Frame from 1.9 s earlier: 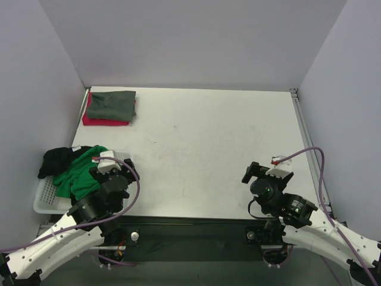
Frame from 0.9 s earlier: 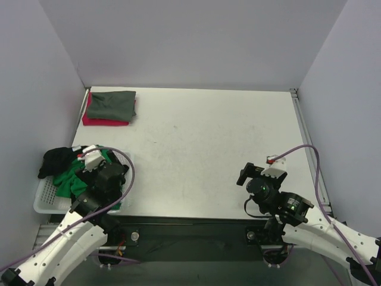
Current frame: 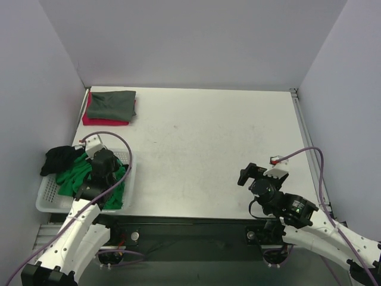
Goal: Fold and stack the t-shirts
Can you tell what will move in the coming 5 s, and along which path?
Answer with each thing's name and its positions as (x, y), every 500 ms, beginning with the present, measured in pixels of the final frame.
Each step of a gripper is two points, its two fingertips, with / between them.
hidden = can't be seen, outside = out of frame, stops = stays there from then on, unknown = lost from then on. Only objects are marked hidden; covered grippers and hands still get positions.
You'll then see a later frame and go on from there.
black t-shirt with blue star print: (65, 160) (123, 147) (126, 149) (124, 149) (124, 149) (124, 149) (124, 149) (117, 148) (128, 134) (149, 112) (152, 95)
white plastic laundry basket: (86, 181) (117, 170) (124, 169) stops
crumpled green t-shirt: (90, 178) (118, 167) (125, 174) (125, 178) (126, 179) (126, 179) (126, 179) (124, 179) (118, 180) (112, 182) (112, 182)
crumpled red t-shirt: hidden (131, 155) (135, 155) (135, 155) (135, 155) (135, 155) (135, 155) (134, 156) (138, 160) (144, 166) (143, 167)
robot's left gripper: (107, 157)/(108, 157) (94, 133)/(96, 132) (96, 148)/(105, 143) (104, 159)/(110, 156) (104, 160)/(112, 156) (96, 154)/(107, 146) (92, 152)/(104, 142) (94, 136)/(94, 135) (100, 94)/(101, 94) (136, 42)/(137, 42) (143, 10)/(143, 11)

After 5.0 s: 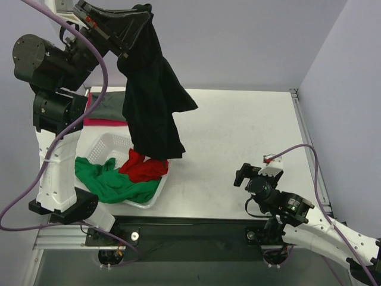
black t-shirt with blue star print: (152, 95) (195, 105) (214, 123) (215, 154) (219, 156) (220, 157) (216, 157) stops
white plastic laundry basket: (124, 169) (124, 169) (124, 169) (124, 169) (124, 169) (117, 170) (105, 172) (92, 174) stops
crumpled green t-shirt: (112, 182) (112, 182) (112, 182) (112, 182) (112, 182) (106, 183) (95, 186) (84, 189) stops
crumpled red t-shirt: (143, 167) (143, 167) (143, 167) (143, 167) (143, 167) (137, 168) (125, 169) (114, 170) stops
robot's left gripper: (143, 10)/(143, 11) (213, 16)/(214, 17) (243, 50)/(243, 50) (251, 124)/(255, 129) (201, 141)/(215, 150) (182, 157)/(199, 164) (161, 155)/(180, 158) (150, 157)/(170, 158) (161, 157)/(179, 161) (166, 158)/(183, 161) (180, 154)/(181, 154)
robot's right gripper: (238, 172)/(258, 176) (240, 172)/(261, 176) (240, 172)/(261, 177) (242, 173)/(262, 178) (240, 175)/(261, 179) (237, 174)/(257, 178) (233, 173)/(253, 176) (229, 173)/(250, 176) (223, 174)/(242, 176) (228, 173)/(243, 176) (236, 166)/(236, 167)

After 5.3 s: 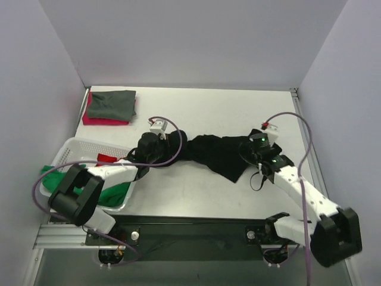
black t-shirt with blue star print: (215, 152) (224, 151) (229, 153) (238, 154) stops
robot's left gripper: (176, 147)/(177, 147) (155, 134)/(155, 134) (134, 118)/(134, 118) (155, 127)/(158, 127) (151, 133)/(167, 133) (155, 139)/(165, 139) (152, 141)/(161, 141) (153, 143)/(161, 143) (155, 145)/(161, 145) (157, 140)/(157, 140) (147, 127)/(147, 127)
robot's right gripper: (250, 155)/(250, 155) (286, 144)/(286, 144) (322, 139)/(323, 139) (308, 112)/(308, 112) (270, 128)/(287, 138) (229, 173)/(244, 175) (226, 179)/(241, 181) (226, 178)/(241, 180) (226, 178)/(241, 180) (227, 185)/(240, 186) (226, 200)/(236, 200)

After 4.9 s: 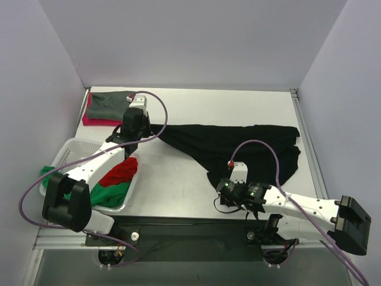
black t-shirt with blue star print: (239, 154) (238, 154) (229, 149) (211, 145) (211, 146) (221, 141) (245, 141) (227, 154) (224, 120) (231, 118) (227, 155)
robot's left gripper: (148, 126)/(148, 126) (146, 130)/(146, 130) (140, 127)/(140, 127) (124, 116)/(124, 116) (131, 117)/(131, 117) (141, 90)/(141, 90) (108, 78)/(108, 78) (144, 70)/(144, 70) (146, 71)/(146, 71) (104, 77)/(104, 77) (84, 75)/(84, 75)
robot's right gripper: (225, 197)/(235, 197) (232, 201)/(234, 201) (243, 177)/(243, 177) (279, 159)/(279, 159) (286, 152)/(286, 152) (313, 113)/(313, 113) (375, 98)/(375, 98) (298, 59)/(298, 59) (300, 49)/(300, 49) outside outside

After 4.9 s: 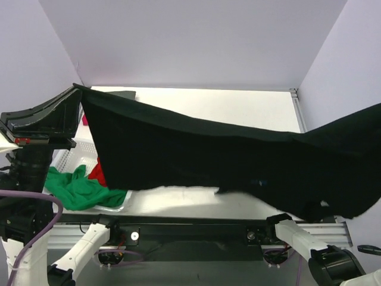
black t-shirt with blue star print: (229, 156) (218, 150) (217, 155) (221, 163) (223, 167) (223, 167) (223, 164) (224, 155) (224, 153) stops
robot's left gripper: (78, 82)/(78, 82) (141, 51)/(141, 51) (160, 95)/(174, 91) (164, 123)/(179, 121) (166, 136)/(181, 134) (163, 138)/(179, 137) (163, 135)/(179, 133) (164, 127)/(180, 125) (163, 124)/(178, 122) (162, 139)/(179, 139) (162, 146)/(179, 145)
robot's right gripper: outside (331, 19)/(331, 19) (265, 69)/(288, 69) (260, 121)/(282, 128) (250, 148)/(269, 157) (243, 152)/(260, 161) (242, 151)/(259, 160) (243, 140)/(258, 149) (242, 132)/(258, 141) (235, 154)/(253, 161) (239, 160)/(256, 168)

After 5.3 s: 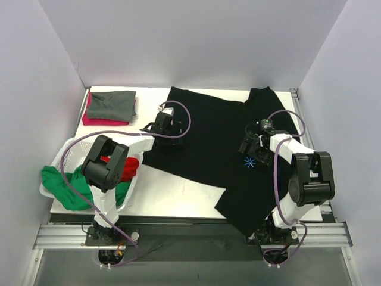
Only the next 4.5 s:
black t-shirt with blue star print: (226, 150) (226, 139) (226, 138) (227, 141) (227, 141) (227, 141) (226, 142) (226, 143) (226, 142) (225, 139)
robot's left gripper: (166, 140)/(182, 140) (166, 128)/(181, 126) (159, 130)/(175, 129) (144, 134)/(157, 134) (139, 144)/(150, 143) (139, 148)/(148, 148) (143, 149)/(144, 149) stops
robot's right gripper: (242, 156)/(258, 165) (241, 140)/(256, 149) (243, 140)/(257, 149) (245, 150)/(260, 159) (245, 152)/(261, 162) (245, 153)/(261, 162) (245, 154)/(261, 163) (230, 164)/(247, 168) (236, 192)/(254, 195) (228, 184)/(246, 187)

